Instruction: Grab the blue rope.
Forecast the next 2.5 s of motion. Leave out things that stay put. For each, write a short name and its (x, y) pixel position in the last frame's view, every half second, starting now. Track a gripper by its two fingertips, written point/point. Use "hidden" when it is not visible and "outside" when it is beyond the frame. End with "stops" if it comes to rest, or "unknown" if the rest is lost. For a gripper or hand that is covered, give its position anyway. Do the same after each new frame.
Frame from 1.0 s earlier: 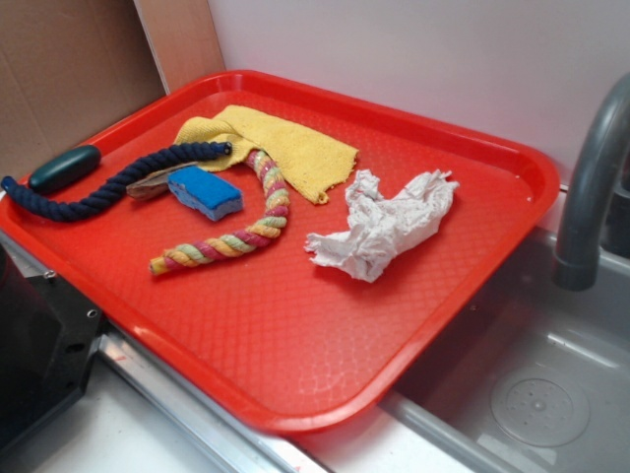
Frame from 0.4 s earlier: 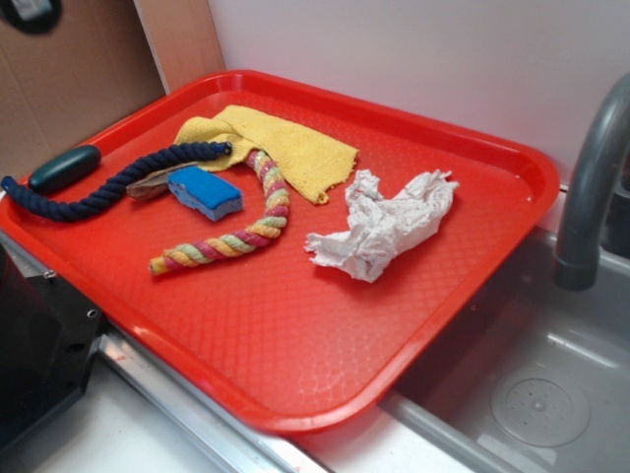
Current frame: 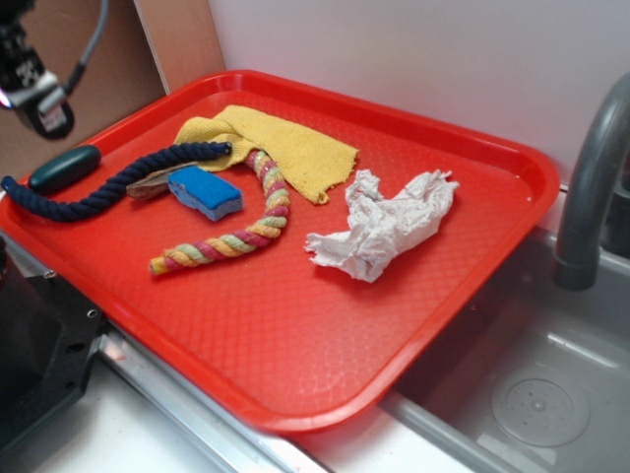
dark blue rope: (116, 183) (116, 183) (123, 185) (123, 170) (106, 97) (180, 22)
black robot gripper: (43, 114)/(8, 93) (83, 189)/(49, 165) (115, 203)/(91, 183) (121, 180)/(107, 169) (104, 89)/(91, 79) (184, 9)/(170, 2)

